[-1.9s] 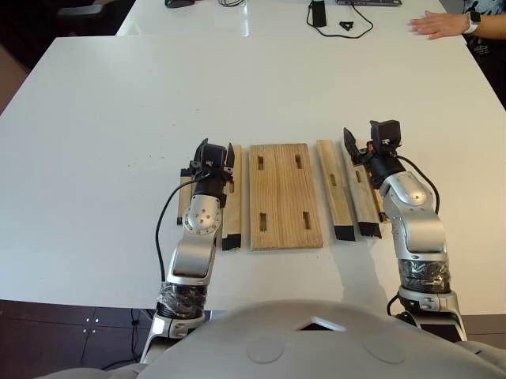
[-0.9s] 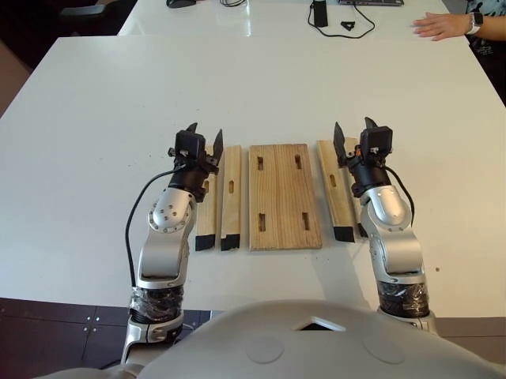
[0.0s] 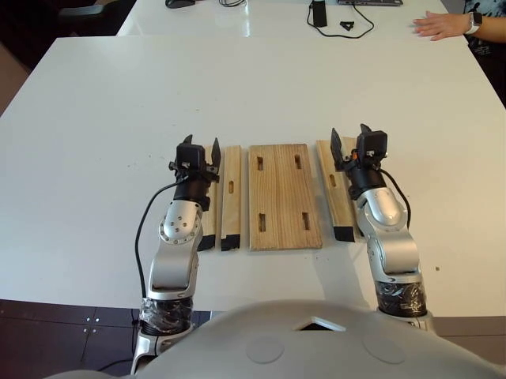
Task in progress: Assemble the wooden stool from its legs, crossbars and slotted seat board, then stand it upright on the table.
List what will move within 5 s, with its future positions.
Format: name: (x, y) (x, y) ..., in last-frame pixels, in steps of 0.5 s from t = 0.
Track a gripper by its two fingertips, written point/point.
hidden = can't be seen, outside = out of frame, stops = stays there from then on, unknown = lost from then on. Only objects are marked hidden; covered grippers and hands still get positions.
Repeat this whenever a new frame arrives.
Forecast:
short wooden crossbar: hidden (185, 196) (182, 195) (179, 194) (220, 182) (273, 169) (326, 155) (330, 156) (348, 143) (365, 154) (374, 163)
left gripper: (192, 134)/(217, 137) (169, 160)/(194, 164) (168, 178)/(188, 181) (167, 195)/(182, 199) (204, 188)/(217, 197) (250, 175)/(261, 190) (296, 163)/(305, 184) (299, 166)/(308, 188) (291, 156)/(304, 180) (283, 160)/(299, 186) (279, 163)/(296, 191)
right gripper: (333, 128)/(361, 123) (337, 135)/(364, 132) (344, 139)/(372, 137) (351, 142)/(380, 142) (339, 147)/(358, 138) (322, 152)/(330, 131) (305, 157)/(302, 124) (304, 171)/(303, 150) (326, 150)/(330, 135) (346, 160)/(350, 147) (357, 169)/(361, 157)

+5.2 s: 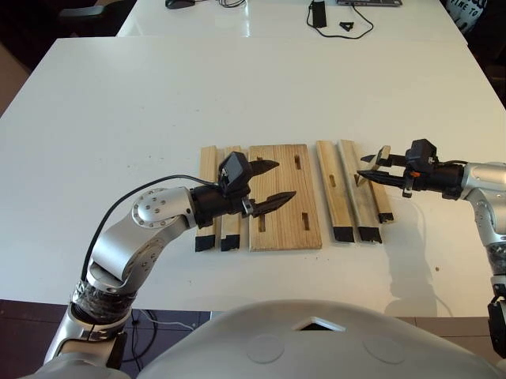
long slotted wooden leg: (334, 189) (334, 189) (334, 189) (334, 189) (328, 190) (324, 191) (319, 192) stops
long slotted wooden leg: (358, 190) (359, 198) (359, 198) (362, 203) (349, 200) (345, 199) (338, 202) stops
short wooden crossbar: (373, 165) (379, 178) (387, 181) (385, 181) (365, 175) (360, 173) (351, 177) (354, 178) (354, 175) stops
left gripper: (280, 163)/(296, 192) (277, 168)/(293, 198) (277, 171)/(293, 201) (280, 173)/(296, 202) (286, 175)/(302, 205) (289, 175)/(305, 205) (288, 175)/(303, 204) (286, 175)/(302, 203) (282, 175)/(298, 202) (280, 172)/(296, 200) (277, 171)/(293, 198)
right gripper: (357, 172)/(360, 159) (363, 185)/(365, 171) (372, 190)/(372, 175) (373, 192)/(370, 178) (356, 187)/(351, 174) (349, 186)/(345, 173) (339, 190)/(336, 176) (345, 176)/(345, 156) (354, 111)/(361, 88) (316, 142)/(326, 115) (321, 194)/(327, 166)

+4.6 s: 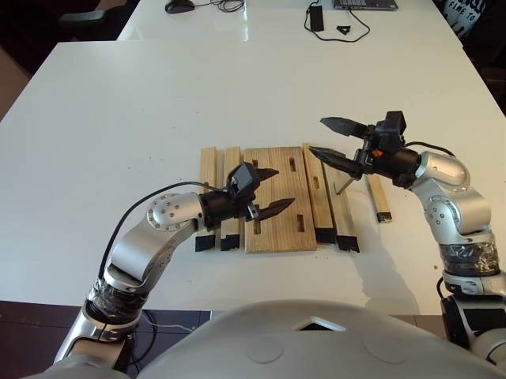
long slotted wooden leg: (338, 198) (339, 198) (343, 192) (348, 182) (346, 180) (342, 174) (321, 149) (296, 118) (284, 140) (281, 158) (242, 168)
short wooden crossbar: (351, 175) (350, 175) (352, 168) (356, 158) (355, 156) (353, 151) (366, 119) (383, 80) (374, 106) (363, 131) (318, 152)
left gripper: (279, 171)/(296, 199) (276, 171)/(293, 198) (274, 172)/(291, 197) (272, 171)/(289, 196) (268, 170)/(286, 194) (269, 170)/(287, 194) (280, 147)/(300, 172) (294, 119)/(315, 145) (303, 133)/(317, 157) (305, 149)/(315, 171) (268, 162)/(275, 185)
right gripper: (308, 148)/(319, 120) (325, 205)/(328, 178) (338, 231)/(339, 205) (345, 212)/(353, 191) (348, 200)/(362, 185) (346, 191)/(361, 180) (342, 181)/(352, 165) (338, 170)/(341, 147) (330, 189)/(330, 161) (328, 200)/(324, 171) (341, 183)/(341, 161)

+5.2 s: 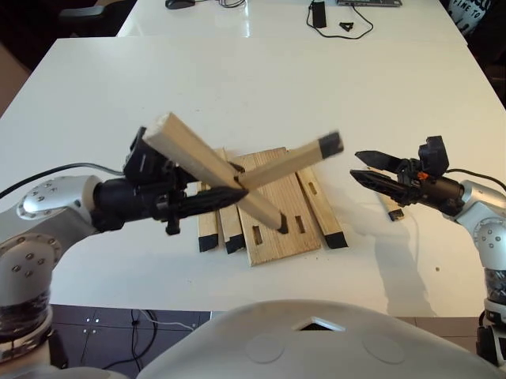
slotted wooden seat board: (276, 205) (272, 203) (268, 198) (266, 192) (266, 187) (271, 185) (275, 183) stops
long slotted wooden leg: (206, 198) (206, 198) (206, 198) (205, 198) (205, 198) (204, 198) (204, 198) (203, 196) (201, 191) (199, 186) (196, 182)
long slotted wooden leg: (216, 173) (211, 189) (209, 196) (212, 189) (217, 186) (223, 184) (229, 181) (233, 182) (233, 189) stops
short wooden crossbar: (289, 162) (275, 183) (267, 193) (268, 188) (272, 188) (277, 187) (283, 186) (286, 187) (287, 190) stops
left gripper: (244, 168)/(249, 192) (234, 183)/(240, 207) (229, 189)/(235, 212) (231, 183)/(237, 206) (232, 181)/(239, 206) (229, 180)/(239, 206) (226, 180)/(239, 207) (214, 182)/(229, 209) (189, 189)/(206, 211) (178, 190)/(196, 209) (175, 188)/(193, 202)
right gripper: (349, 171)/(354, 154) (342, 180)/(349, 162) (338, 186)/(346, 168) (336, 190)/(345, 172) (334, 192)/(342, 174) (333, 189)/(343, 172) (333, 186)/(343, 169) (335, 186)/(346, 170) (341, 189)/(354, 174) stops

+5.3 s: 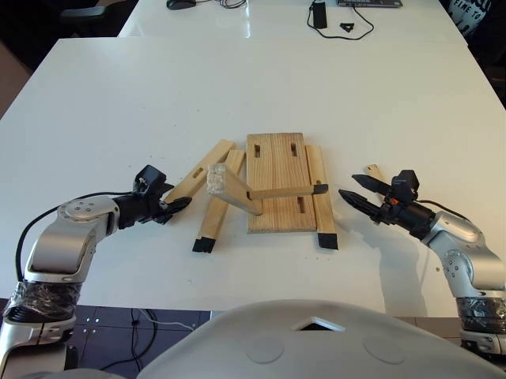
long slotted wooden leg: (195, 179) (211, 92) (251, 49) (329, 74) (360, 83) (360, 81) (359, 122) (358, 163) (350, 168) (342, 173) (346, 177)
long slotted wooden leg: (232, 191) (231, 192) (231, 192) (232, 191) (233, 187) (234, 180) (233, 186) (232, 192) (228, 192) (225, 191) (219, 190)
short wooden crossbar: (287, 192) (286, 192) (286, 192) (287, 192) (287, 189) (287, 184) (286, 187) (285, 190) (282, 191) (279, 191) (274, 191)
left gripper: (174, 186)/(192, 198) (183, 117)/(205, 131) (206, 85)/(230, 105) (252, 108)/(271, 141) (270, 110)/(286, 150) (269, 99)/(284, 141) (238, 143)/(249, 177) (207, 188)/(214, 214) (207, 193)/(213, 219) (206, 197)/(211, 224) (207, 197)/(213, 224)
right gripper: (338, 190)/(351, 176) (374, 123)/(388, 109) (382, 90)/(392, 69) (347, 109)/(345, 71) (335, 113)/(331, 69) (338, 106)/(338, 66) (342, 143)/(343, 111) (346, 181)/(347, 156) (338, 186)/(339, 161) (329, 192)/(331, 166) (331, 197)/(332, 173)

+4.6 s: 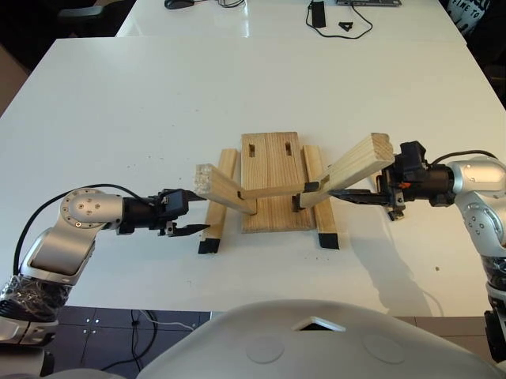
long slotted wooden leg: (341, 174) (347, 178) (350, 176) (347, 176) (349, 175) (348, 172) (342, 182) stops
long slotted wooden leg: (224, 191) (217, 190) (216, 189) (217, 189) (229, 192) (236, 196) (233, 211) stops
short wooden crossbar: (278, 191) (273, 192) (272, 191) (272, 191) (283, 191) (289, 192) (288, 201) stops
left gripper: (206, 198)/(211, 225) (207, 197)/(213, 224) (214, 196)/(221, 223) (223, 198)/(232, 224) (225, 199)/(235, 225) (232, 201)/(243, 226) (233, 205)/(243, 228) (223, 159)/(234, 184) (272, 139)/(278, 170) (308, 153)/(311, 188) (311, 163)/(313, 196)
right gripper: (327, 193)/(329, 167) (332, 198)/(333, 174) (334, 197)/(335, 174) (332, 197)/(331, 175) (336, 197)/(333, 175) (336, 195)/(331, 172) (329, 204)/(325, 182) (326, 207)/(322, 186) (326, 206)/(333, 170) (327, 205)/(344, 157) (326, 206)/(345, 156)

